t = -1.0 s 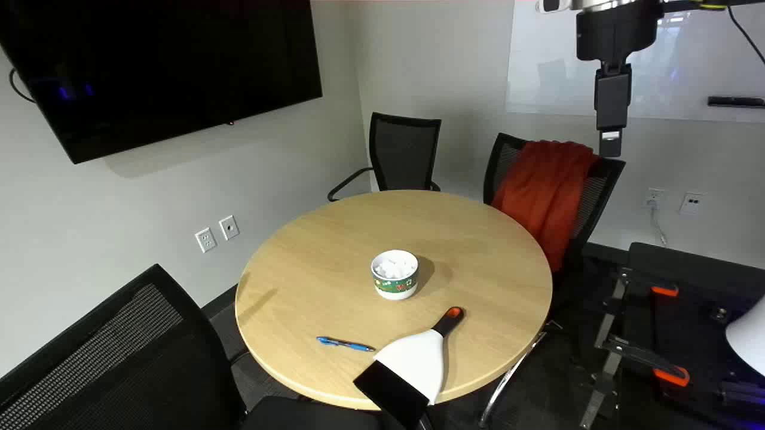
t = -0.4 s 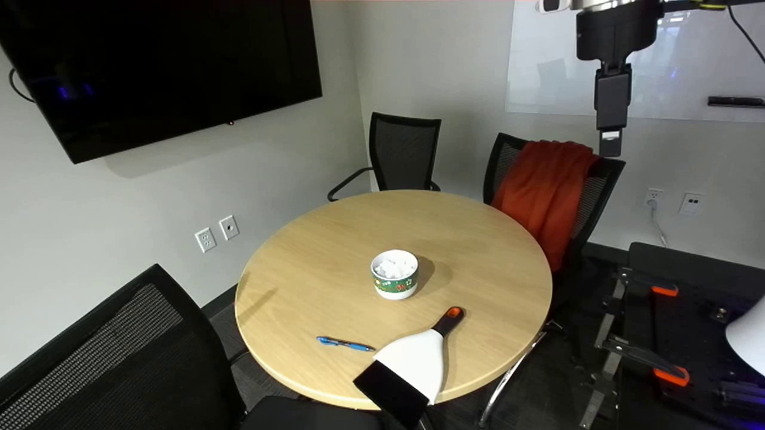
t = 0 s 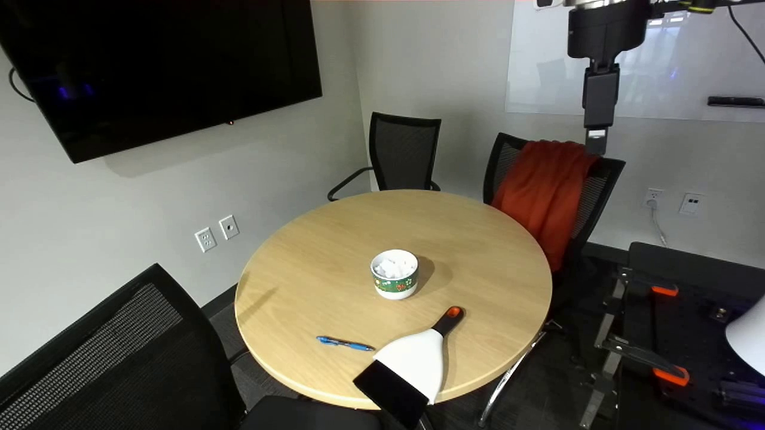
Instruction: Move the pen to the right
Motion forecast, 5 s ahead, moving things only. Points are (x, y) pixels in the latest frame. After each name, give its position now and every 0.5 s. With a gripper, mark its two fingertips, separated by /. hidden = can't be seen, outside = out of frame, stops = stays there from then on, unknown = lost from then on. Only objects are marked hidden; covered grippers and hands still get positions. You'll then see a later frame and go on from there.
gripper: (594, 130)/(594, 154) (492, 157)/(485, 181) (475, 167)/(468, 191) (451, 186)/(444, 213) (405, 237)/(397, 268) (399, 247)/(389, 278) (366, 269)/(353, 299) (350, 298)/(334, 329) (340, 312)/(321, 342) (343, 321)/(324, 351) (345, 327)/(326, 358)

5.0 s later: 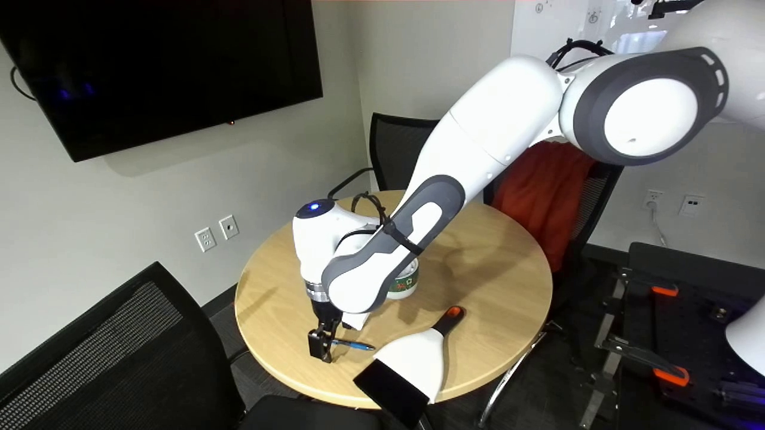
blue pen: (345, 343) (345, 344) (349, 313) (354, 280) (364, 249) (401, 234) (415, 221) (433, 209) (434, 220) stops
gripper: (345, 327)/(326, 358) (337, 336)/(327, 353) (331, 343)/(328, 348) (320, 299)/(317, 303) (355, 237)/(350, 240) (388, 230)/(384, 233) (408, 212)/(404, 215) (432, 199)/(428, 200) (432, 217)/(428, 217) (433, 214)/(429, 214) (439, 206)/(429, 205)

